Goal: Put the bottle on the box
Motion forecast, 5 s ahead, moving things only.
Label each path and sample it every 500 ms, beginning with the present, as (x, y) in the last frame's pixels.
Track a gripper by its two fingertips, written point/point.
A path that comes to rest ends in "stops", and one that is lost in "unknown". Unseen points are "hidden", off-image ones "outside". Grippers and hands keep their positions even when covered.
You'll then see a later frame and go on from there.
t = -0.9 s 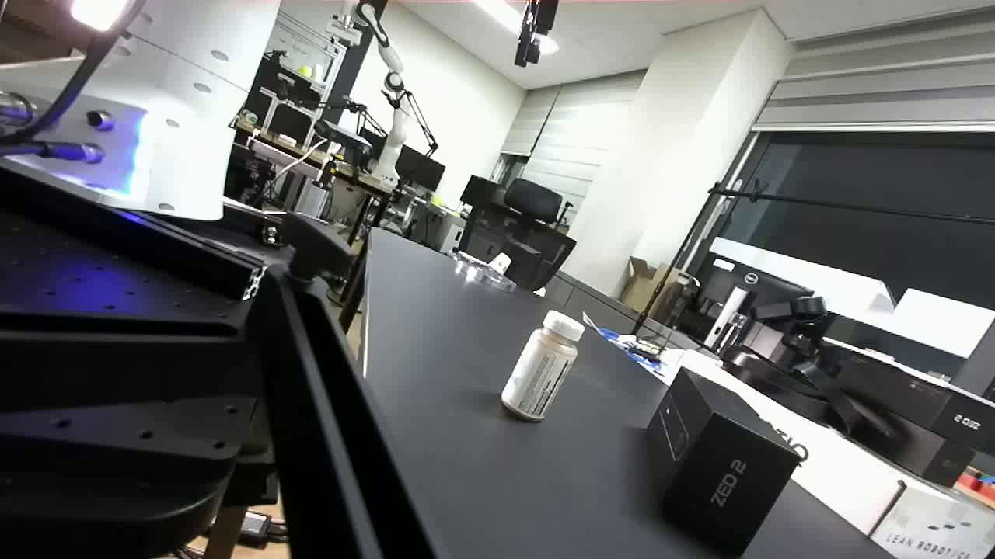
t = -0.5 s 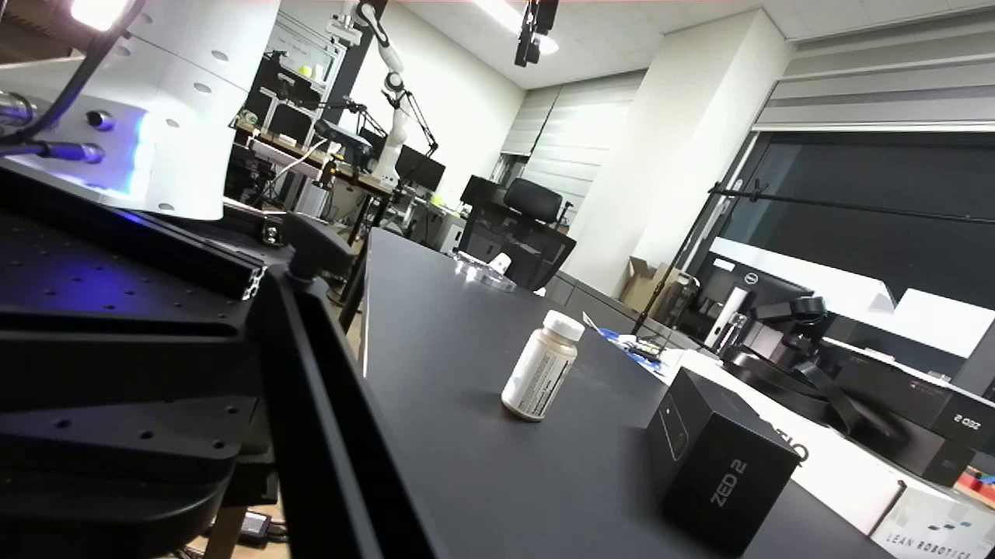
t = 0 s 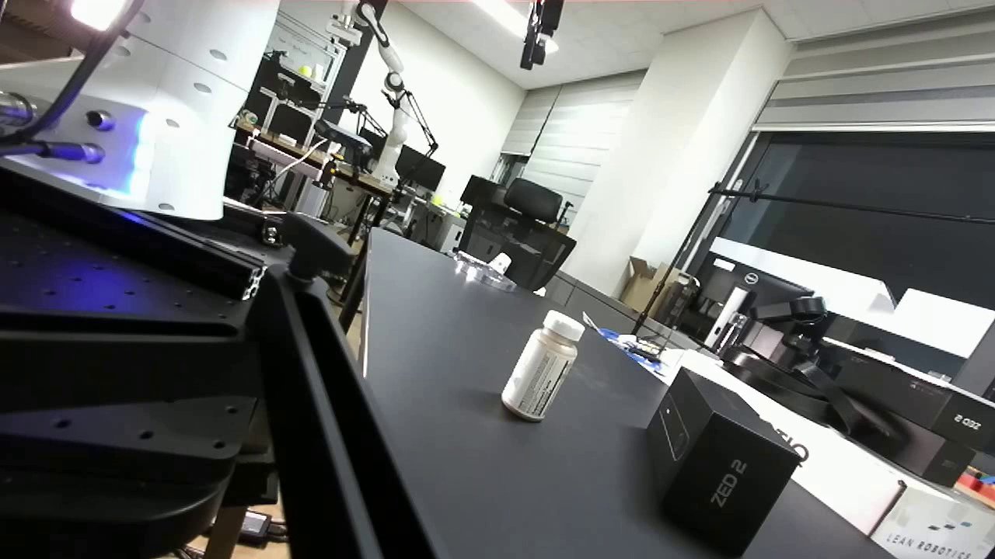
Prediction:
white pill bottle: (541, 366) (541, 366) (541, 366) (541, 366) (541, 366) (541, 366) (541, 366) (546, 365) (592, 336) (689, 288) (761, 287)
black robot gripper: (538, 62)/(525, 68) (595, 80)/(588, 97) (586, 151)/(589, 169) (572, 226)/(585, 243) (568, 267)/(586, 279) (563, 299)/(584, 307) (557, 322)/(576, 327) (567, 333)/(568, 332) (612, 307)/(605, 306) (710, 258)/(700, 260) (787, 252)/(774, 256)

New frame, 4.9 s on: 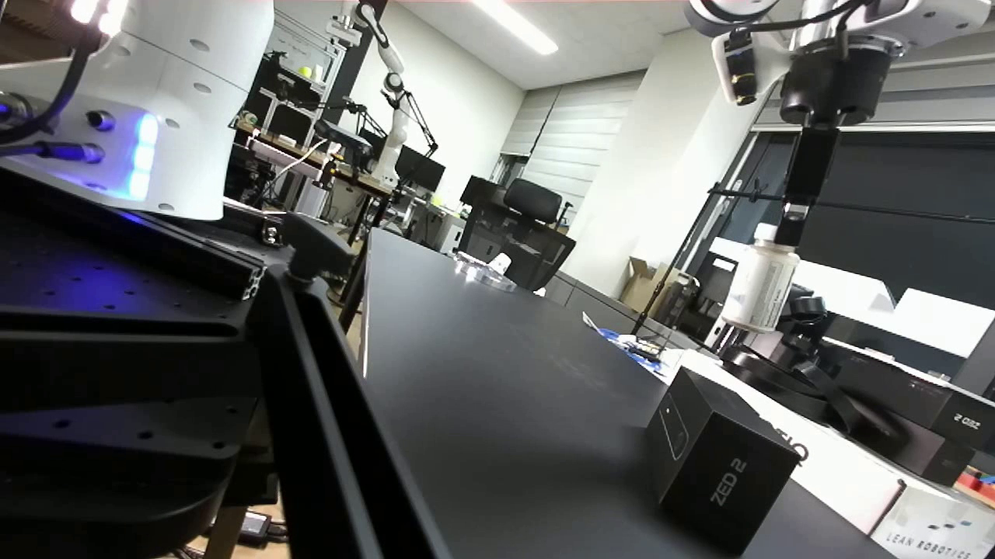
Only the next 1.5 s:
white pill bottle: (762, 279) (759, 339) (760, 363) (760, 363)
black robot gripper: (787, 244)/(774, 248) (787, 302)/(774, 303) (796, 304)/(773, 305) (815, 217)/(807, 227)

